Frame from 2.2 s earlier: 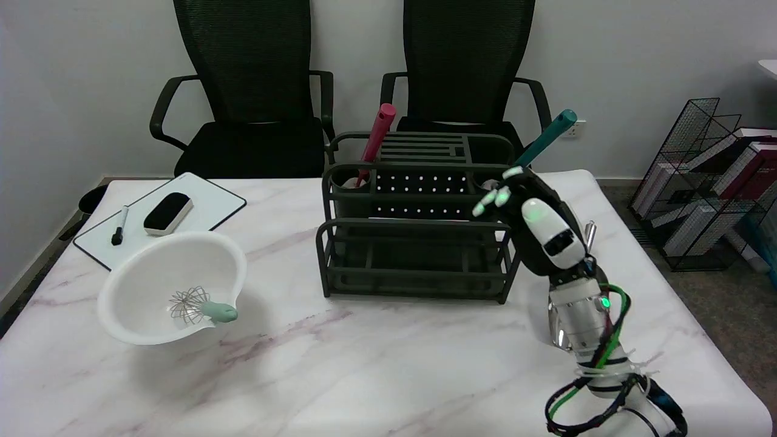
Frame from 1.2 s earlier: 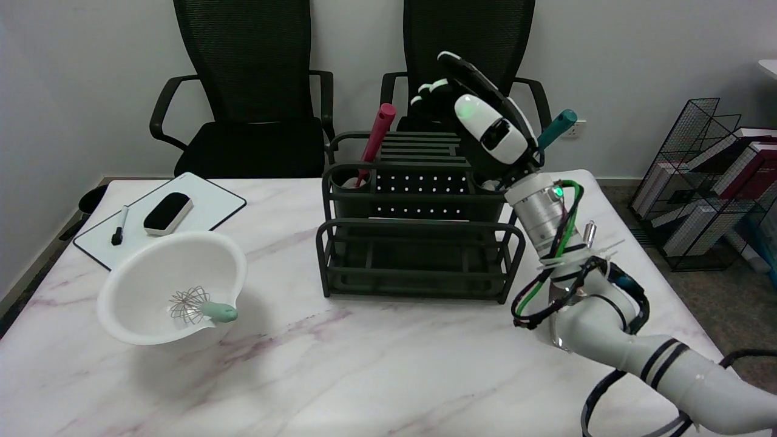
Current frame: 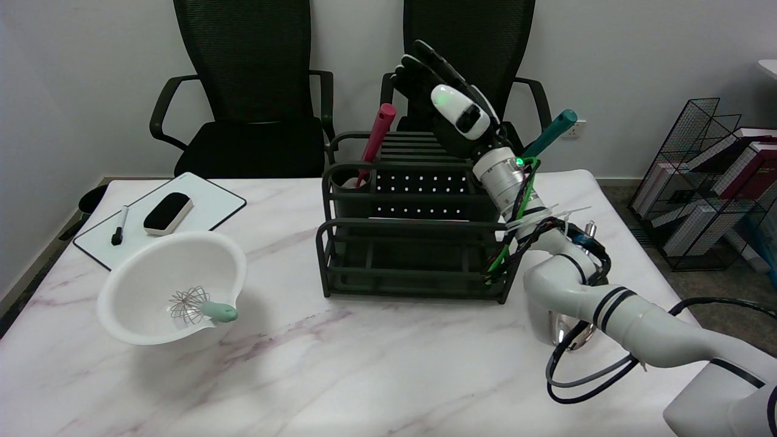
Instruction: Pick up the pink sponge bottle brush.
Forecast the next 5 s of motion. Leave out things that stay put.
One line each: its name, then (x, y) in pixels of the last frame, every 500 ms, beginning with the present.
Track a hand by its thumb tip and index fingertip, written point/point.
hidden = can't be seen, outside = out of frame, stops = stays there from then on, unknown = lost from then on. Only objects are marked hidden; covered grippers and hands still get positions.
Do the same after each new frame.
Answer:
five-fingered robot hand: (435, 91)/(415, 42) (434, 116)/(395, 44) (419, 130)/(377, 49) (403, 135)/(368, 60) (385, 137)/(356, 64) (357, 124)/(341, 67) (338, 104)/(336, 72) (338, 101)/(337, 80) (346, 112)/(356, 100) (346, 118)/(358, 102) (346, 124)/(360, 104)

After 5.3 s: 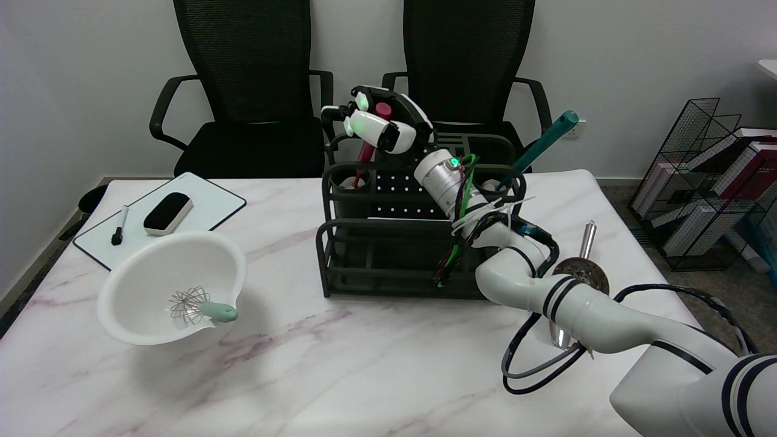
pink sponge bottle brush: (362, 165) (359, 164) (356, 162) (353, 160) (349, 158) (345, 154) (341, 151) (338, 154) (336, 147) (344, 148) (350, 144)
five-fingered robot hand: (346, 127)/(362, 106) (340, 118)/(360, 103) (332, 106)/(358, 100) (325, 97)/(354, 97) (318, 95)/(347, 95) (309, 90)/(338, 90) (299, 90)/(326, 87) (293, 96)/(319, 91) (288, 85)/(316, 81) (298, 86)/(325, 82) (305, 81)/(332, 78)

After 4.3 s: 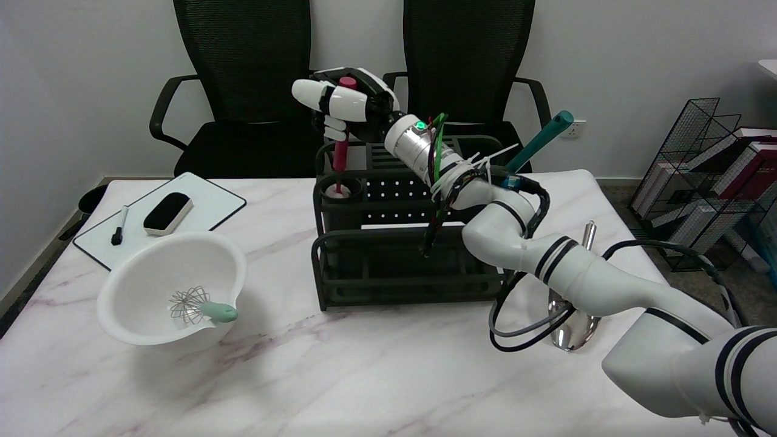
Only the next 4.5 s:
pink sponge bottle brush: (340, 148) (351, 147) (348, 139) (343, 129) (342, 113) (348, 103) (356, 84) (381, 120) (410, 172) (439, 223)
five-fingered robot hand: (293, 87)/(321, 83) (306, 85)/(333, 81) (303, 76)/(331, 73) (299, 64)/(328, 62) (298, 45)/(328, 44) (304, 29)/(336, 27) (319, 5)/(349, 5) (357, 45)/(387, 42) (401, 102)/(431, 95) (446, 159)/(475, 148)

